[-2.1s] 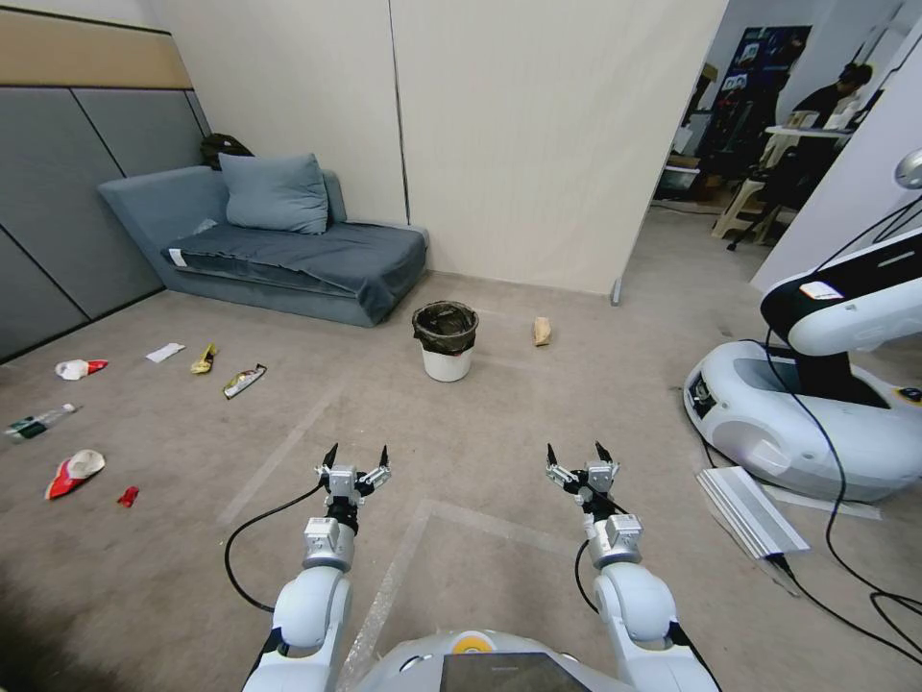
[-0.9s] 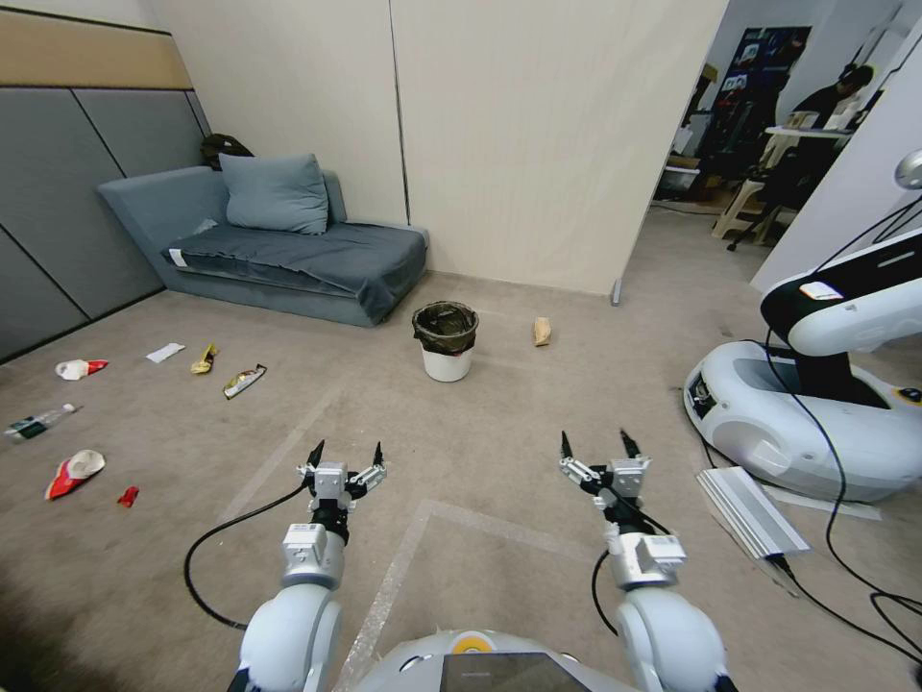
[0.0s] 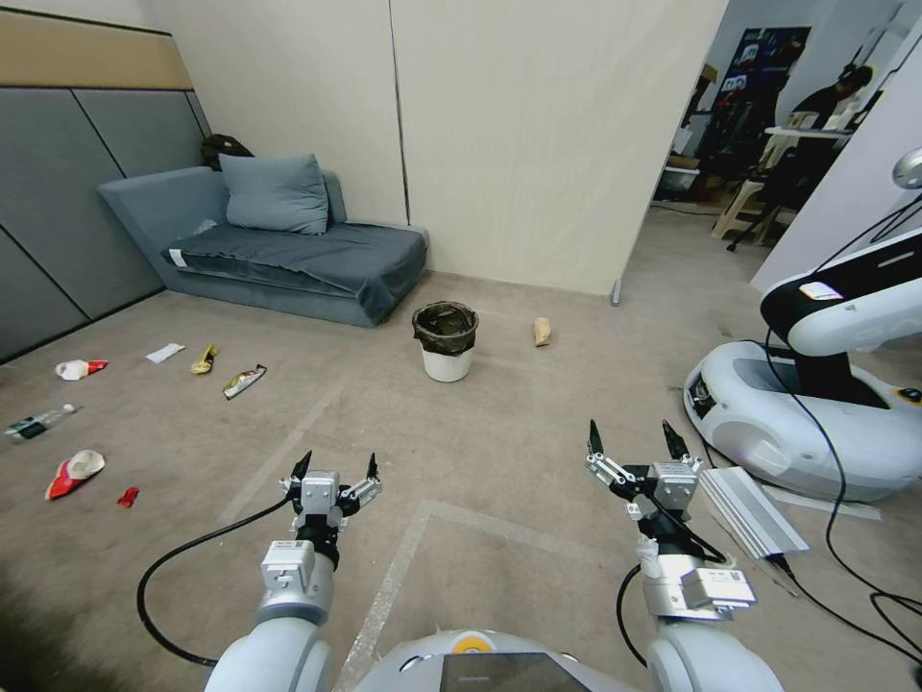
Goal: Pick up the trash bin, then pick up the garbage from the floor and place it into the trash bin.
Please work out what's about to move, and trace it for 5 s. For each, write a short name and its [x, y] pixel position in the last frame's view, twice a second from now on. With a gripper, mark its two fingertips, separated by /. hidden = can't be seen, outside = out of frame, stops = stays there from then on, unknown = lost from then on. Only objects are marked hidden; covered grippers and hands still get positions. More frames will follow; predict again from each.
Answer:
white trash bin with black liner: [445, 340] [445, 340] [445, 363] [445, 385] [445, 408] [445, 438] [445, 479] stops
brown paper bag: [542, 332] [542, 332] [549, 349] [557, 366] [565, 384] [572, 407] [583, 434] stops
robot's left gripper: [312, 456]/[373, 457] [313, 455]/[374, 457] [315, 455]/[376, 457] [315, 454]/[376, 457] [316, 454]/[377, 457] [316, 455]/[377, 458] [316, 455]/[377, 458] [319, 455]/[380, 458] [330, 452]/[389, 456] [354, 429]/[410, 435] [374, 424]/[420, 430]
robot's right gripper: [660, 424]/[590, 423] [659, 423]/[589, 423] [657, 421]/[588, 422] [657, 421]/[587, 422] [657, 421]/[587, 422] [656, 421]/[587, 422] [656, 420]/[586, 421] [653, 415]/[583, 418] [647, 415]/[577, 420] [633, 418]/[565, 425] [628, 421]/[562, 428]

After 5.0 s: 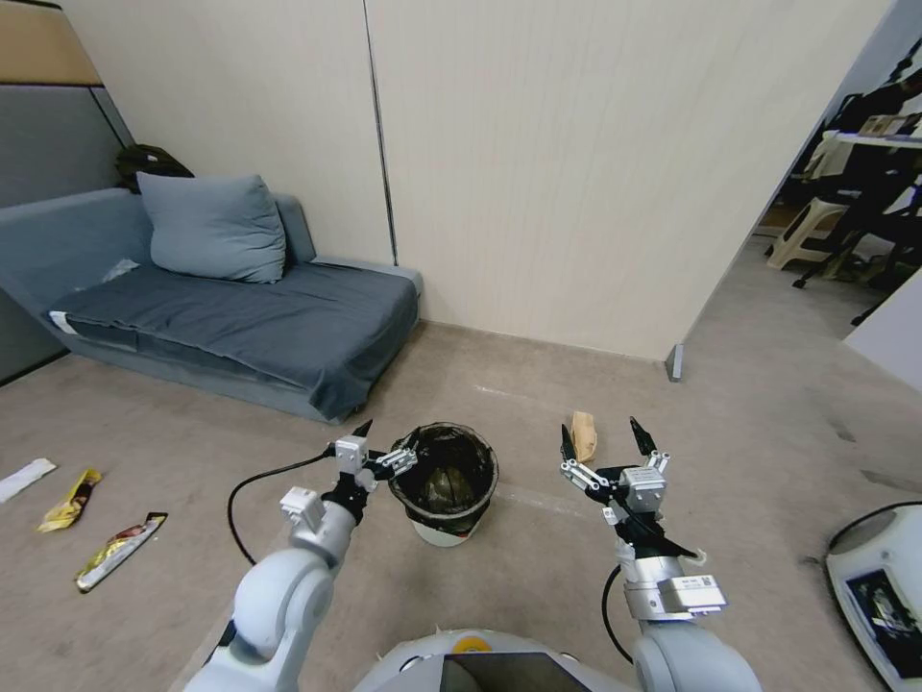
white trash bin with black liner: [444, 483] [444, 483] [444, 483] [444, 483] [443, 483] [441, 483] [442, 485] [445, 488] [444, 491] [439, 490] [425, 469]
robot's left gripper: [374, 424]/[420, 430] [381, 433]/[421, 436] [381, 442]/[420, 444] [377, 451]/[416, 452] [378, 463]/[416, 462] [383, 473]/[418, 471] [396, 477]/[414, 476] [405, 486]/[407, 486] [403, 489]/[406, 488] [395, 470]/[397, 469] [368, 442]/[370, 441]

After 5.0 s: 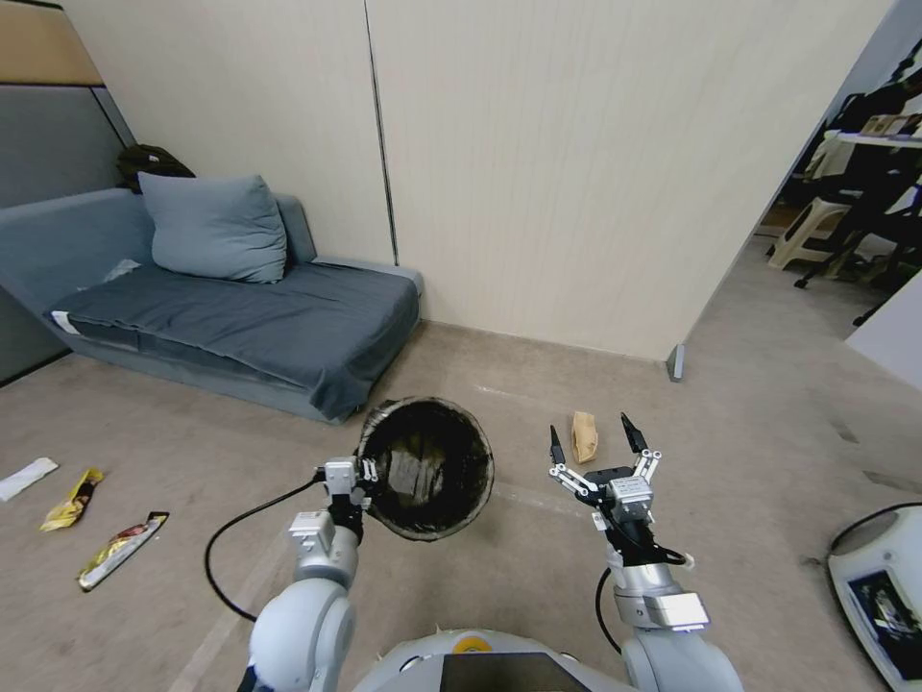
brown paper bag: [583, 437] [583, 437] [583, 437] [591, 452] [598, 473] [600, 481] stops
robot's left gripper: [368, 442]/[370, 441] [349, 435]/[351, 435] stops
robot's right gripper: [619, 417]/[551, 429] [624, 417]/[555, 428] [629, 418]/[561, 427] [632, 420]/[564, 427] [632, 420]/[564, 428] [628, 421]/[560, 430] [630, 421]/[563, 429] [650, 421]/[588, 419] [648, 428]/[592, 422] [639, 455]/[593, 449] [627, 471]/[586, 467]

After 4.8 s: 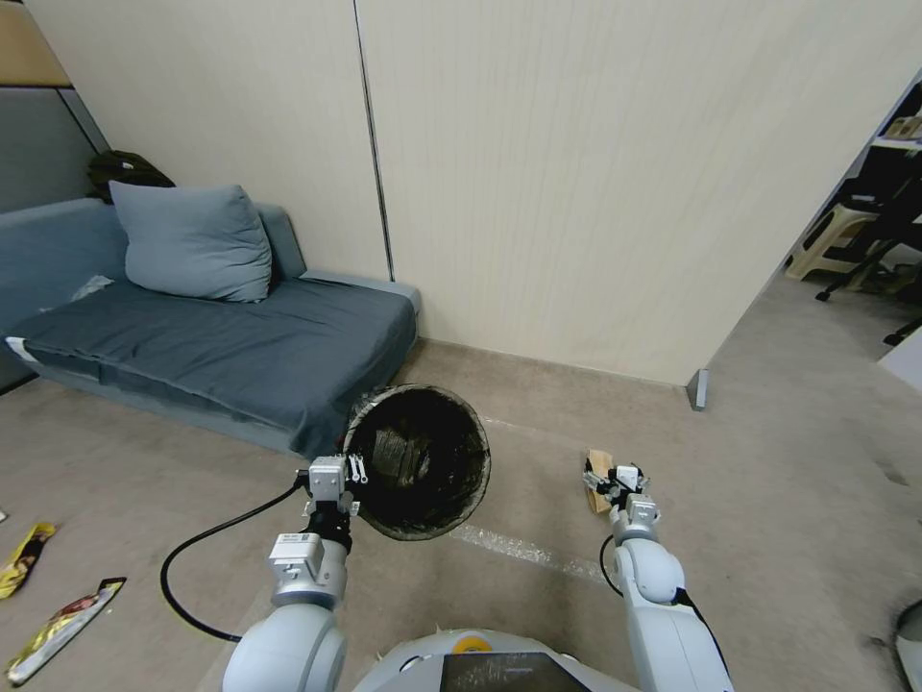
white trash bin with black liner: [416, 463] [416, 463] [415, 464] [415, 464] [415, 465] [416, 466] [419, 467] [427, 474] [433, 479] stops
brown paper bag: [601, 481] [601, 481] [601, 481] [601, 481] [600, 481] [596, 479] [594, 467] [547, 414] [493, 399] [429, 443] [426, 458]
robot's left gripper: [355, 432]/[357, 432] [354, 432]/[356, 432] [353, 433]/[355, 433] [352, 434]/[354, 434] [354, 435]/[355, 435] [355, 435]/[356, 435] [358, 436]/[359, 436] [369, 443]/[370, 443] [378, 448]/[379, 448] stops
robot's right gripper: [630, 465]/[587, 461] [627, 476]/[587, 472] [624, 476]/[586, 471] [623, 494]/[589, 489] [618, 497]/[601, 493] [609, 494]/[609, 494] [608, 478]/[608, 478] [588, 408]/[588, 408] [499, 404]/[499, 404] [454, 442]/[454, 442] [449, 460]/[449, 460]

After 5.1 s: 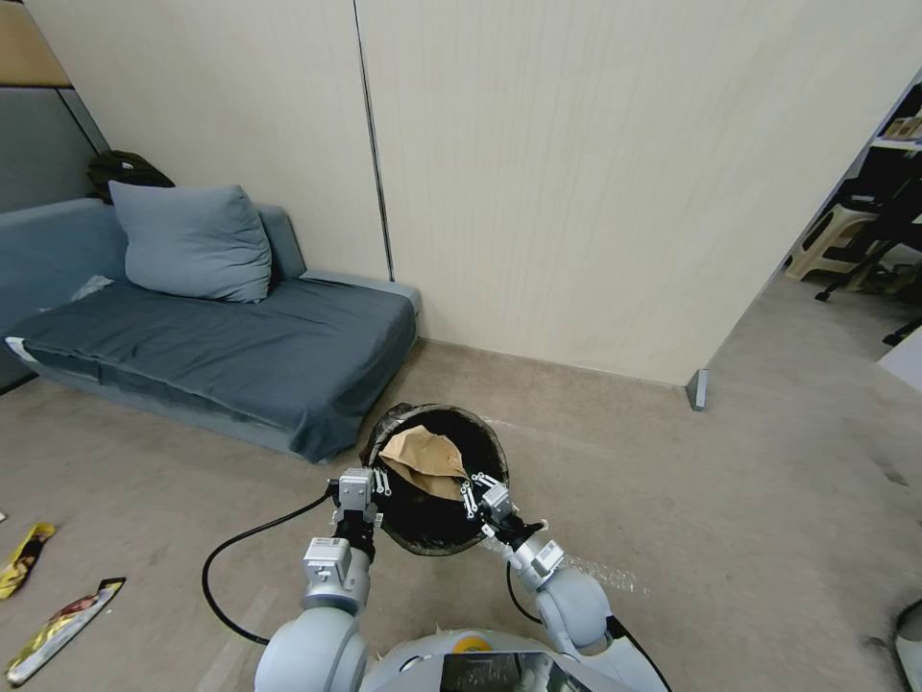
brown paper bag: [425, 461] [425, 464] [431, 490] stops
robot's right gripper: [449, 461]/[449, 461] [458, 458]/[439, 472] [472, 454]/[432, 487] [480, 449]/[438, 484] [550, 410]/[491, 433] [598, 422]/[535, 433] stops

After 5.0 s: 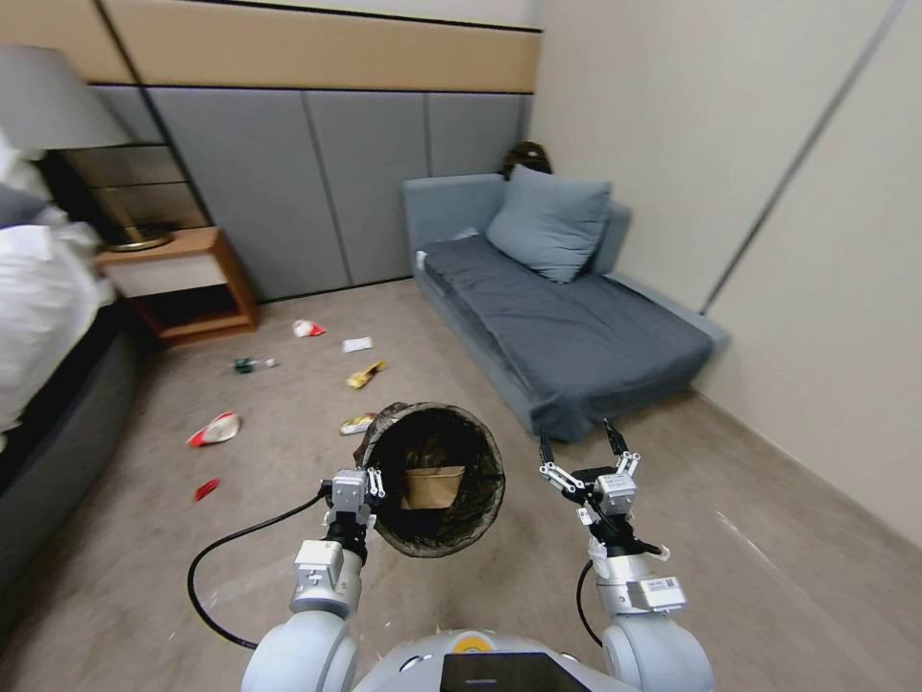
robot's right gripper: [603, 421]/[541, 430] [602, 421]/[540, 430] [603, 420]/[541, 429] [606, 419]/[544, 426] [615, 416]/[552, 422] [613, 416]/[551, 422] [613, 416]/[550, 422] [612, 416]/[550, 422] [611, 417]/[549, 423] [609, 414]/[547, 422] [608, 403]/[547, 412]

